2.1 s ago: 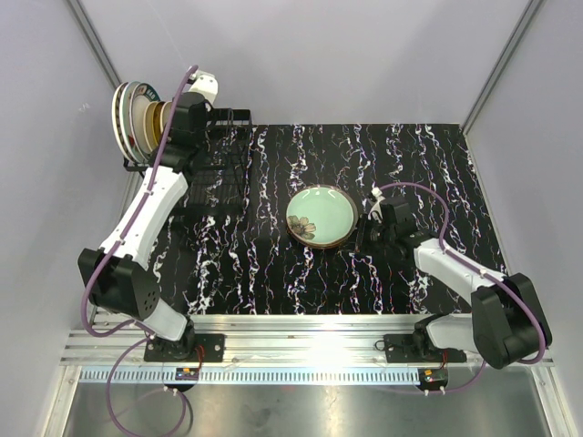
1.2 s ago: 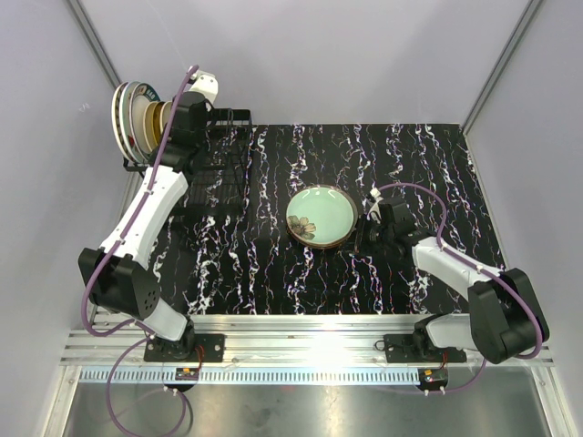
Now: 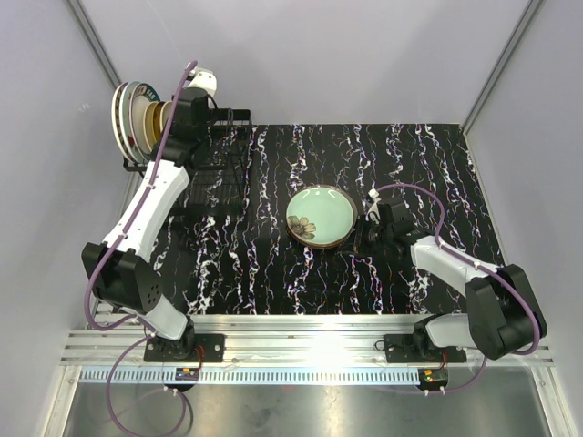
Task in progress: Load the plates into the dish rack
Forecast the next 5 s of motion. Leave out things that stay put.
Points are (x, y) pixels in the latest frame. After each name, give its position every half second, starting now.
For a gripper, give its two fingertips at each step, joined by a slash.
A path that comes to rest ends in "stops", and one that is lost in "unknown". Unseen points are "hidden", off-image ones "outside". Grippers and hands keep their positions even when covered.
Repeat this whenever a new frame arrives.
robot's left gripper: (175, 120)/(175, 120) (168, 121)/(172, 121) (158, 119)/(174, 122) (128, 106)/(170, 108) (149, 159)/(188, 156) (157, 181)/(193, 176) (157, 180)/(194, 175) (157, 180)/(194, 175) (159, 180)/(195, 176) (184, 180)/(218, 180) (235, 193)/(260, 195)
robot's right gripper: (339, 250)/(342, 250) (339, 249)/(341, 250) (339, 249)/(341, 250) (337, 246)/(342, 247) (346, 229)/(356, 234) (346, 220)/(355, 225) (344, 218)/(352, 223) (339, 215)/(346, 221) (337, 216)/(341, 220) (343, 224)/(344, 225) (351, 234)/(352, 235)

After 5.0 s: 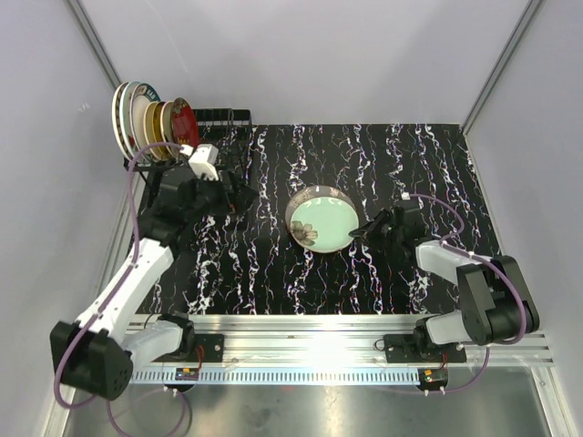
mint green flower plate: (324, 225) (325, 230) (325, 233) (324, 234) (322, 235) (319, 234) (319, 225) (318, 220) (315, 219) (311, 219) (301, 224)
robot's left gripper: (231, 191)/(257, 193) (270, 220)/(290, 221) (287, 241)/(303, 240) (292, 247)/(305, 244) (294, 249)/(303, 247) (291, 249)/(294, 248) (292, 230)/(295, 230) (290, 219)/(292, 218) (287, 214)/(287, 214) (285, 216)/(285, 216) (281, 220)/(281, 220)
robot's right gripper: (351, 234)/(352, 235) (352, 241)/(352, 242) (351, 244)/(351, 245) (350, 244)/(350, 245) (348, 246)/(349, 246) (342, 250)/(343, 250) (340, 249)/(341, 249) (336, 243)/(336, 244) (329, 243)/(330, 244) (324, 243)/(327, 248) (326, 246)/(332, 253)

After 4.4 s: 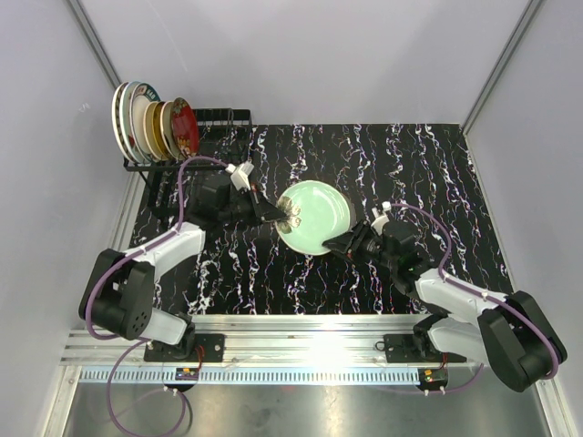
mint green flower plate: (312, 218) (303, 223) (293, 228) (275, 191) (235, 137) (200, 114) (189, 107) (189, 104) (190, 105) (191, 108) (191, 111)
robot's left gripper: (285, 216)/(285, 216) (282, 220)/(282, 220) (267, 224)/(267, 224) (254, 204)/(254, 204) (204, 134)/(204, 134) (171, 122)/(171, 122) (164, 110)/(164, 110) (165, 105)/(165, 105) (170, 106)/(170, 106) (171, 109)/(171, 109) (174, 110)/(174, 110)
robot's right gripper: (324, 243)/(327, 247) (323, 245)/(330, 252) (336, 249)/(344, 255) (349, 256)/(349, 257) (349, 257)/(351, 258) (349, 263)/(351, 264) (342, 256)/(344, 257) (339, 253)/(340, 254) stops

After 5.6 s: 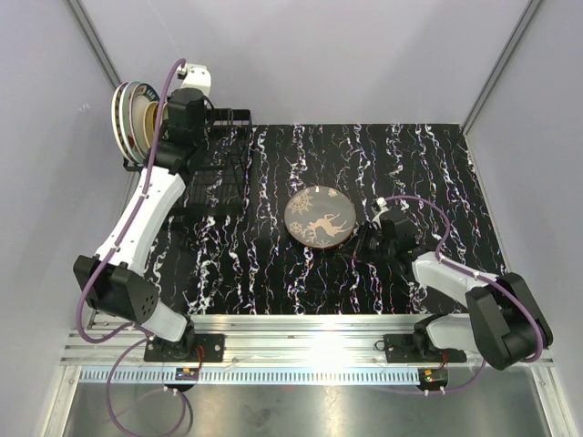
robot's left gripper: (178, 116)/(178, 116) (175, 119)/(178, 119) (160, 116)/(178, 117) (119, 109)/(164, 103) (151, 192)/(187, 185) (151, 193)/(187, 185) stops
robot's right gripper: (339, 251)/(340, 252) (338, 251)/(340, 252) (338, 251)/(341, 252) (342, 248)/(350, 251) (357, 237)/(368, 243) (351, 223)/(361, 228) (349, 223)/(358, 228) stops

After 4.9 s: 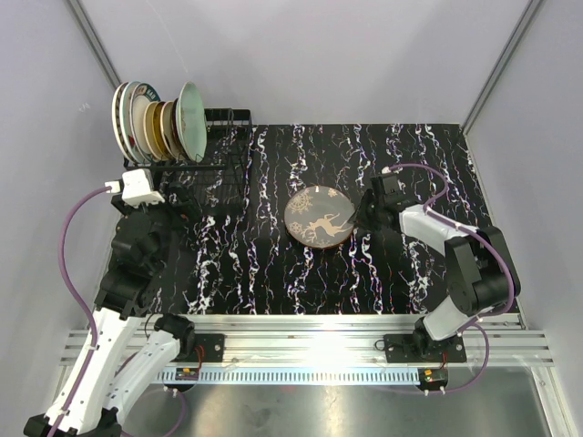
robot's left gripper: (155, 194)/(191, 186) (155, 194)/(192, 186) (156, 194)/(192, 186) (157, 194)/(193, 186) (161, 193)/(197, 187) (168, 193)/(204, 188) (173, 194)/(208, 190) (199, 196)/(231, 196) (246, 215)/(270, 214) (263, 236)/(284, 230) (275, 247)/(294, 238)
robot's right gripper: (350, 221)/(355, 224) (348, 221)/(354, 225) (347, 221)/(354, 225) (345, 220)/(353, 225) (339, 220)/(346, 226) (338, 222)/(343, 226) (338, 220)/(340, 223) (342, 230)/(342, 230) (344, 237)/(344, 237) (342, 242)/(342, 242) (340, 246)/(340, 246)

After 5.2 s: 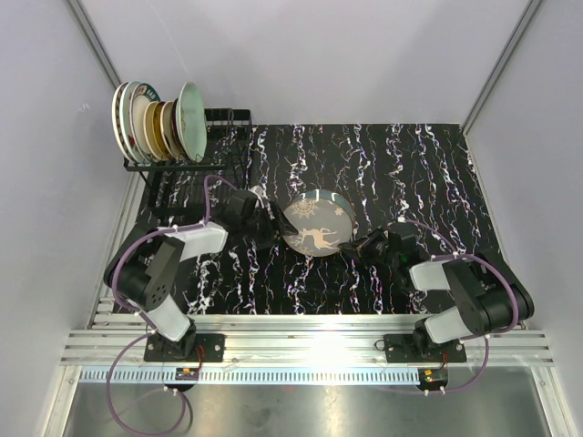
grey reindeer plate: (317, 228) (311, 232) (308, 233) (301, 224) (288, 209) (265, 173) (240, 145) (215, 117) (199, 98) hidden hidden
robot's left gripper: (280, 242)/(296, 232) (285, 238)/(297, 231) (286, 235)/(293, 231) (282, 224)/(282, 224) (269, 205)/(269, 205) (240, 168)/(241, 168) (197, 121)/(197, 121) (189, 110)/(189, 110) (182, 106)/(182, 106) (185, 108)/(185, 108) (187, 116)/(187, 116)
robot's right gripper: (340, 247)/(340, 247) (337, 251)/(337, 251) (331, 256)/(331, 256) (324, 250)/(326, 253) (321, 244)/(326, 252) (326, 243)/(332, 250) stops

